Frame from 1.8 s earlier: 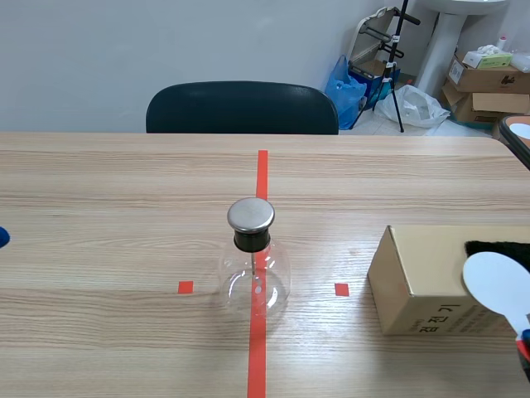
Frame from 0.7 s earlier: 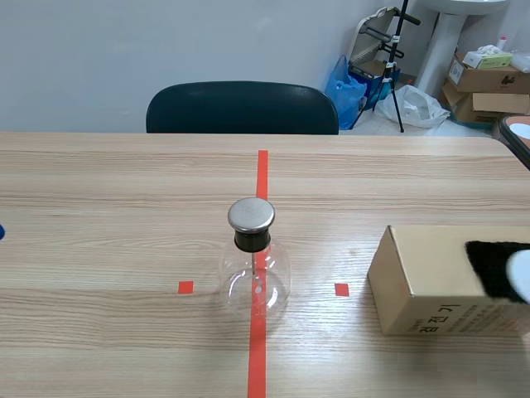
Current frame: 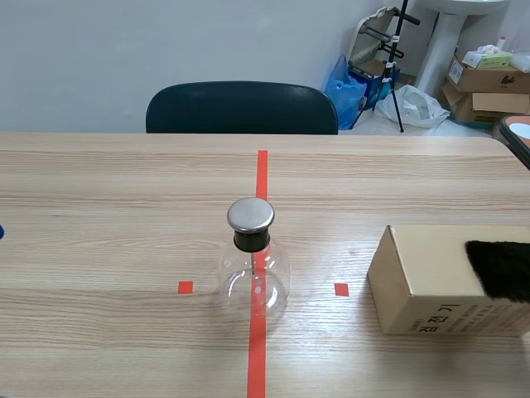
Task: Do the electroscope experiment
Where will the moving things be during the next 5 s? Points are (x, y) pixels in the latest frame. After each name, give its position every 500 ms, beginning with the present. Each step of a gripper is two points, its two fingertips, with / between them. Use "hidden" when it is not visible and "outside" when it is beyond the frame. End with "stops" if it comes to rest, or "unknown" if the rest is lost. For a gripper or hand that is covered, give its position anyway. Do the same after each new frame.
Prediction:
white round paddle: hidden (528, 285) (528, 284) hidden hidden (528, 285) (528, 282) (528, 244) (518, 190) (489, 177) (461, 166)
robot's left gripper: outside/(3, 396) outside/(2, 396) outside/(3, 395) outside/(3, 396) outside/(3, 396) (3, 249)/outside (3, 249)/outside (3, 249)/outside (3, 249)/outside (3, 249)/outside (7, 254)/outside
robot's right gripper: outside outside outside outside outside outside outside outside outside (498, 211)/(499, 209) (469, 204)/(470, 203)

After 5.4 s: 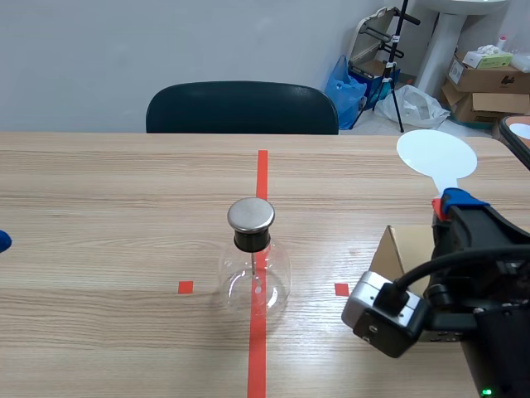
white round paddle: (438, 159) (398, 167) (380, 173) (361, 178) (343, 190) (341, 196) stops
robot's left gripper: (7, 254)/outside (7, 254)/outside (17, 286)/(22, 375) (137, 317)/(137, 317) (196, 283)/(196, 283) (212, 281)/(212, 281) stops
robot's right gripper: (443, 198)/(444, 197) (402, 202)/(403, 200) (383, 199)/(383, 198) (361, 211)/(361, 210) (344, 223)/(345, 222) (342, 232)/(343, 231) stops

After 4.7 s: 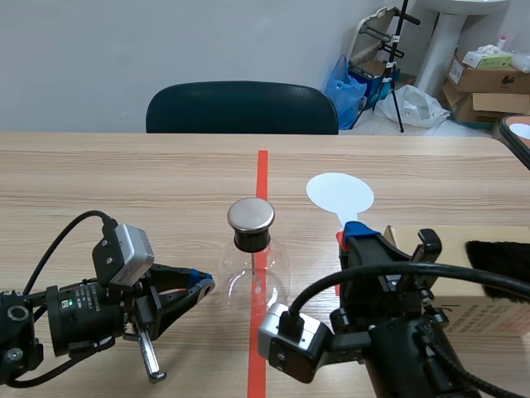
white round paddle: (341, 197) (341, 197) (341, 197) (341, 197) (312, 203) (261, 214) (248, 218) (266, 216) (337, 206) (401, 199) (414, 201)
robot's right gripper: (342, 232)/(343, 231) (342, 232)/(343, 231) (342, 232)/(343, 231) (342, 232)/(343, 231) (322, 235)/(323, 234) (266, 256)/(266, 255) (263, 258)/(263, 256) (263, 258)/(263, 256) (304, 240)/(304, 239) (404, 231)/(405, 230) (419, 233)/(420, 232)

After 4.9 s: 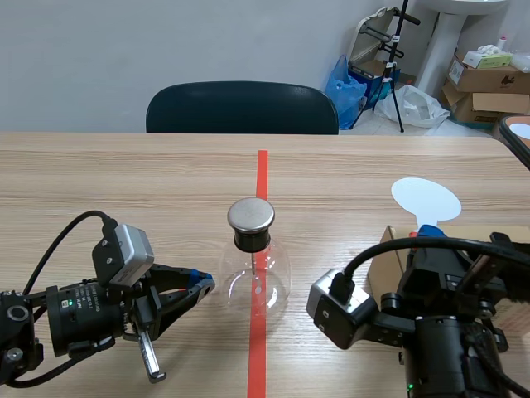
white round paddle: (426, 202) (362, 197) (284, 207) (258, 215) (258, 215) (258, 215) (295, 205) (379, 200) (409, 200) stops
robot's right gripper: (420, 233)/(421, 232) (360, 230)/(361, 229) (286, 246)/(286, 245) (271, 253)/(271, 252) (271, 253)/(271, 252) (271, 253)/(271, 252) (294, 243)/(294, 242) (385, 230)/(385, 228) (407, 231)/(407, 230) stops

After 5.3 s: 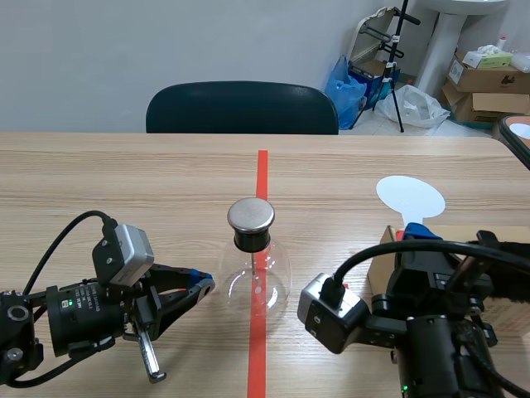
white round paddle: (412, 201) (412, 201) (412, 201) (412, 201) (412, 201) (412, 201) (402, 200) (373, 199) (295, 205) (263, 213) (260, 214)
robot's right gripper: (406, 231)/(407, 230) (406, 231)/(407, 230) (406, 231)/(407, 230) (406, 231)/(407, 230) (406, 231)/(407, 230) (406, 231)/(407, 230) (406, 231)/(407, 230) (369, 230)/(370, 228) (300, 241)/(300, 240) (273, 252)/(273, 251) (273, 252)/(273, 251)

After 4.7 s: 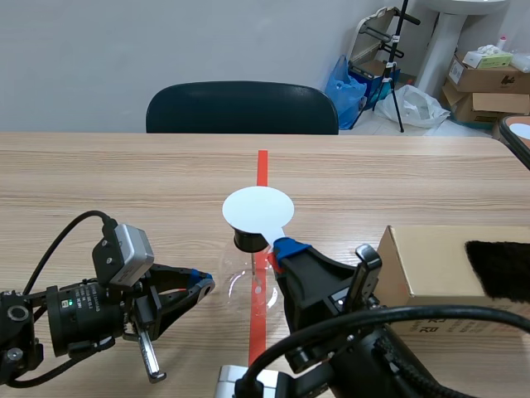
white round paddle: (260, 214) (260, 214) (260, 214) (260, 214) (260, 214) (260, 214) (260, 214) (260, 214) (308, 208) (357, 202) (408, 200)
robot's right gripper: (273, 252)/(273, 251) (273, 252)/(273, 251) (273, 252)/(273, 251) (273, 252)/(273, 251) (273, 252)/(273, 251) (273, 252)/(273, 251) (273, 252)/(273, 251) (273, 252)/(273, 251) (273, 252)/(273, 251) (341, 232)/(342, 231) (408, 231)/(408, 230)

